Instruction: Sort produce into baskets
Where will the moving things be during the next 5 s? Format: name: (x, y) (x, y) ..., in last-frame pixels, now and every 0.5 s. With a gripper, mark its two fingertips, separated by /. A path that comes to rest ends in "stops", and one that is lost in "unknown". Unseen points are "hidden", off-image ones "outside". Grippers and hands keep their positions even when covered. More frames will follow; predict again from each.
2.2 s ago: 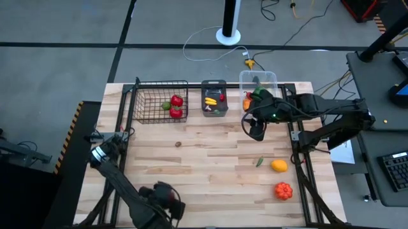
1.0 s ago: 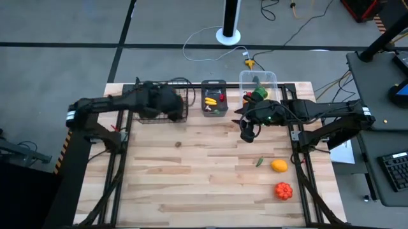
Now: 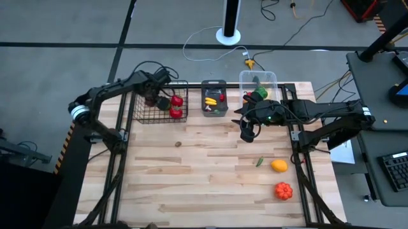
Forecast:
robot's left gripper: (148, 97)/(157, 103) (151, 99)/(159, 105) (150, 99)/(160, 106) (150, 98)/(160, 105) (158, 95)/(169, 103) (170, 128)/(179, 139) (176, 147)/(184, 161) (181, 150)/(189, 164) (182, 149)/(190, 164) (178, 144)/(186, 158) (178, 143)/(186, 158)
robot's right gripper: (232, 120)/(234, 113) (232, 120)/(234, 113) (232, 120)/(234, 113) (232, 120)/(234, 113) (232, 120)/(234, 113) (231, 126)/(233, 121) (249, 161)/(252, 157) (279, 166)/(282, 160) (281, 169)/(287, 157) (278, 171)/(284, 159) (277, 171)/(283, 160)

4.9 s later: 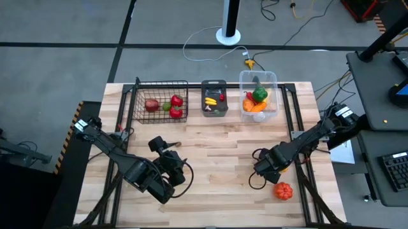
yellow lemon: (279, 165) (279, 165) hidden (218, 128) (193, 109) (178, 102) (177, 105) (179, 109) (180, 112) stops
red apple: (176, 113) (176, 113) (176, 113) (176, 113) (176, 113) (176, 113) (176, 113) (173, 111) (168, 108) stops
robot's left gripper: (178, 143)/(186, 158) (178, 143)/(186, 157) (177, 142)/(185, 156) (166, 143)/(175, 156) (156, 153)/(165, 165) (153, 159)/(160, 171) (155, 157)/(162, 169) (155, 156)/(163, 168) (166, 154)/(174, 165) (187, 161)/(192, 174) (191, 158)/(196, 171)
robot's right gripper: (277, 172)/(283, 160) (279, 169)/(283, 161) (275, 167)/(280, 159) (229, 140)/(233, 131) (189, 112)/(193, 103) (176, 105)/(180, 97) (174, 107)/(179, 99) (175, 108)/(180, 98) (187, 125)/(190, 113) (212, 137)/(215, 125) (218, 143)/(220, 130)

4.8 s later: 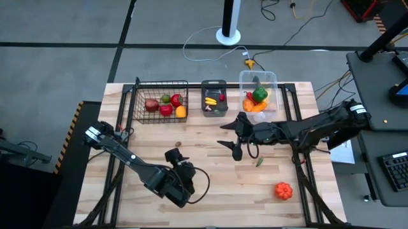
small brown fruit: (178, 144) (178, 144) (178, 144) (178, 144) (178, 144) (178, 145) (187, 147) (199, 149) stops
robot's left gripper: (189, 158)/(194, 171) (192, 159)/(195, 171) (186, 154)/(188, 166) (175, 140)/(179, 151) (176, 140)/(180, 149) (179, 142)/(181, 148) (186, 146)/(187, 148) (201, 150)/(201, 152) stops
robot's right gripper: (217, 140)/(220, 128) (219, 149)/(220, 135) (220, 150)/(222, 137) (220, 150)/(222, 137) (220, 150)/(222, 137) (221, 150)/(222, 138) (221, 151)/(222, 138) (217, 162)/(216, 149) (203, 160)/(205, 148) (199, 157)/(202, 145) (198, 155)/(201, 145)

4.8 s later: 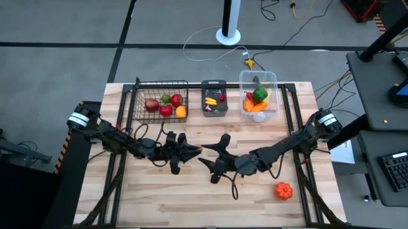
small brown fruit: (200, 149) (201, 150) (201, 150) (201, 150) (200, 150) (203, 145) (205, 128) hidden hidden hidden hidden
robot's left gripper: (201, 150)/(201, 152) (203, 150)/(203, 152) (203, 150)/(203, 152) (203, 150)/(203, 152) (203, 147)/(203, 149) (202, 142)/(202, 152) (199, 155)/(200, 165) (189, 159)/(192, 167) (188, 155)/(192, 163) stops
robot's right gripper: (198, 156)/(201, 146) (198, 155)/(201, 145) (198, 155)/(200, 145) (198, 153)/(200, 146) (199, 152)/(200, 148) (201, 146)/(203, 142) (202, 127)/(204, 123) (205, 105)/(207, 102) (214, 97)/(216, 95) (214, 98)/(216, 95) (213, 98)/(218, 92)

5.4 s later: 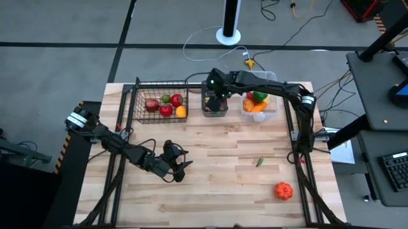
small green cucumber: (259, 162) (259, 162) hidden hidden hidden hidden hidden hidden hidden hidden (219, 104)
robot's left gripper: (189, 153)/(192, 161) (193, 152)/(196, 161) (200, 152)/(203, 163) (200, 152)/(201, 164) (200, 152)/(202, 164) (200, 153)/(202, 164) (200, 153)/(202, 164) (189, 170)/(191, 181) (169, 164)/(175, 172) stops
robot's right gripper: (212, 100)/(217, 93) (231, 146)/(234, 136) (252, 167)/(259, 156) (263, 169)/(263, 158) (260, 167)/(260, 158) (260, 165)/(259, 160) (254, 164)/(254, 164) (222, 137)/(222, 136) (215, 92)/(216, 92) (212, 90)/(214, 88) (219, 102)/(222, 98)

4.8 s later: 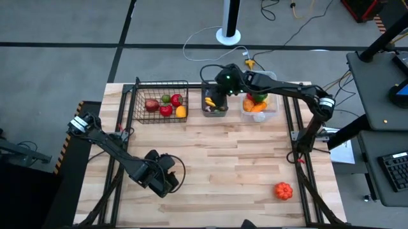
robot's left gripper: (168, 163)/(174, 171) (179, 165)/(184, 175) (191, 165)/(193, 176) (192, 163)/(194, 174) stops
robot's right gripper: (212, 92)/(215, 88) (236, 129)/(238, 124) (262, 172)/(265, 161) (281, 194)/(291, 181) (281, 197)/(293, 186) (279, 196)/(291, 187) stops

